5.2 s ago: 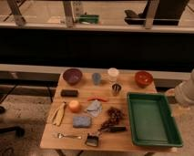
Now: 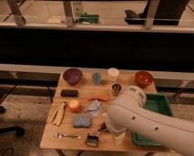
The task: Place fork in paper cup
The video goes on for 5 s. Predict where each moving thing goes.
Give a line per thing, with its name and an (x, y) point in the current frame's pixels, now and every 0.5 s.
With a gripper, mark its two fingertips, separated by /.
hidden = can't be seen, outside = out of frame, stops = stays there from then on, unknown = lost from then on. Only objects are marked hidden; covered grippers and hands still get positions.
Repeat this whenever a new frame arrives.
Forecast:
robot's right gripper: (119, 141)/(104, 115) (111, 144)/(96, 118) (101, 146)/(87, 121) (94, 147)/(80, 122) (90, 147)/(77, 123) (88, 148)/(75, 124) (86, 149)/(73, 126) (85, 150)/(73, 127) (84, 150)/(72, 127) (83, 150)/(72, 127) (82, 150)/(71, 127)

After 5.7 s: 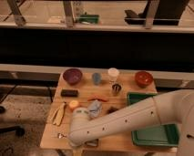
robot's right gripper: (77, 154)/(68, 131) outside/(64, 132) (69, 152)/(62, 128) (67, 152)/(62, 128) (68, 152)/(63, 128) (69, 151)/(65, 127) (70, 150)/(67, 127) (70, 151)/(67, 127) (66, 151)/(65, 127) (64, 150)/(64, 126) (63, 149)/(65, 126)

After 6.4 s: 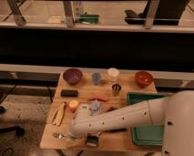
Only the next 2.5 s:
robot's right gripper: (65, 145)/(68, 126) (65, 143)/(67, 127) (65, 141)/(66, 128) (67, 140)/(68, 129) (68, 138)/(69, 131) (69, 135)/(69, 134)

